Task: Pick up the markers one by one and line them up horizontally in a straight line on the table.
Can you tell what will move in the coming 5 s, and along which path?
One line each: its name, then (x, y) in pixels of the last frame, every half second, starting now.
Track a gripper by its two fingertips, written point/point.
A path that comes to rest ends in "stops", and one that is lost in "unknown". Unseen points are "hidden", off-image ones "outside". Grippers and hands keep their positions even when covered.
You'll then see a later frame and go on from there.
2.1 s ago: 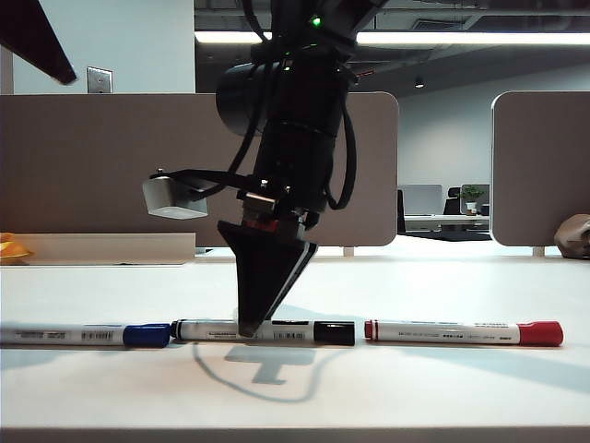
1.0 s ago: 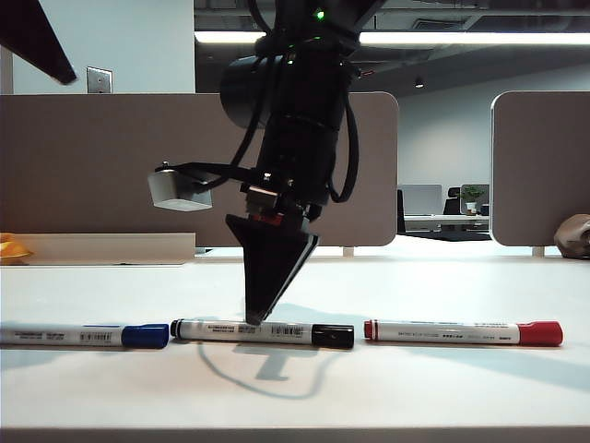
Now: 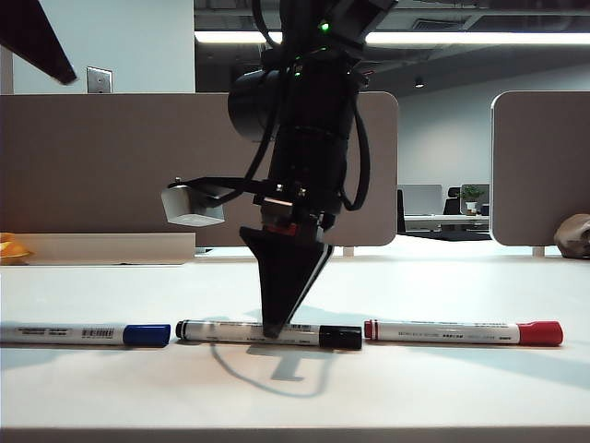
robot's left gripper: (66, 77)/(66, 77) (66, 77)/(66, 77) (66, 77)/(66, 77) (67, 77)/(67, 77) (67, 77)/(67, 77) (68, 76)/(68, 76) (72, 73)/(72, 73) (79, 69)/(79, 69) (81, 68)/(81, 68) (85, 65)/(85, 65) (89, 62)/(89, 62)
robot's right gripper: (266, 336)/(274, 330) (264, 337)/(275, 328) (280, 350)/(290, 340) (301, 350)/(306, 337) (320, 351)/(318, 336) (325, 351)/(320, 336) (328, 346)/(322, 328) (308, 282)/(304, 264) (327, 191)/(327, 190) (432, 286)/(425, 276) (444, 334)/(433, 321)

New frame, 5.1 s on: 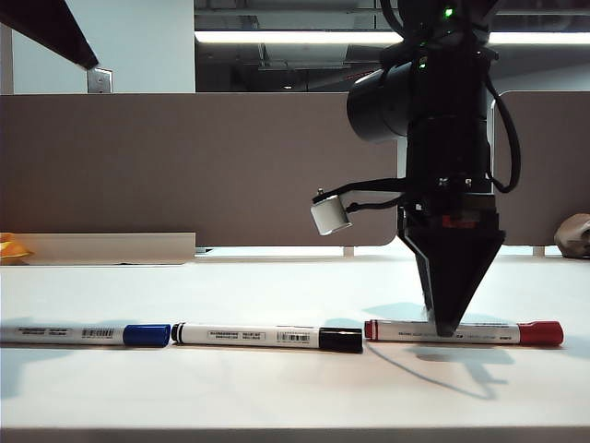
red-capped marker: (464, 332) (465, 335) (470, 340) (473, 341) (471, 341) (470, 342) (467, 339) stops
robot's left gripper: (89, 62)/(89, 62) (95, 56)/(95, 55) (95, 56)/(95, 55) (95, 56)/(95, 55) (95, 56)/(95, 55) (95, 56)/(95, 55) (95, 56)/(95, 55) (95, 56)/(95, 55) (86, 15)/(86, 15) outside outside
robot's right gripper: (444, 336)/(434, 324) (443, 344)/(438, 337) (454, 348)/(448, 342) (448, 349)/(443, 344) (443, 349)/(439, 343) (439, 348)/(436, 343) (440, 350)/(435, 342) (437, 340)/(431, 327) (389, 212)/(390, 211) outside outside

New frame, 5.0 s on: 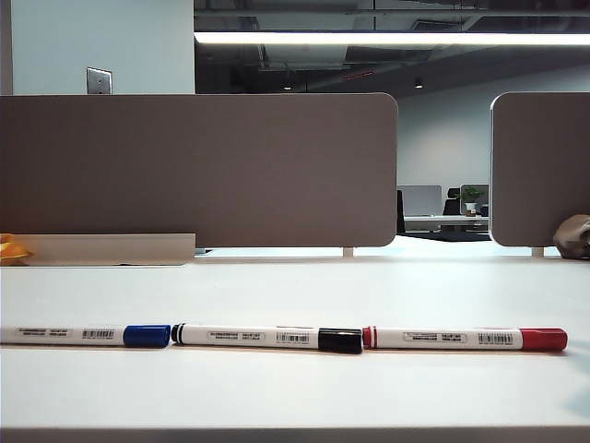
robot's right gripper: outside outside (552, 29)/(556, 30) (568, 114)/(572, 115) (553, 170)/(557, 171) (560, 217)/(564, 218) (561, 217)/(564, 218) (562, 201)/(566, 202) outside outside outside

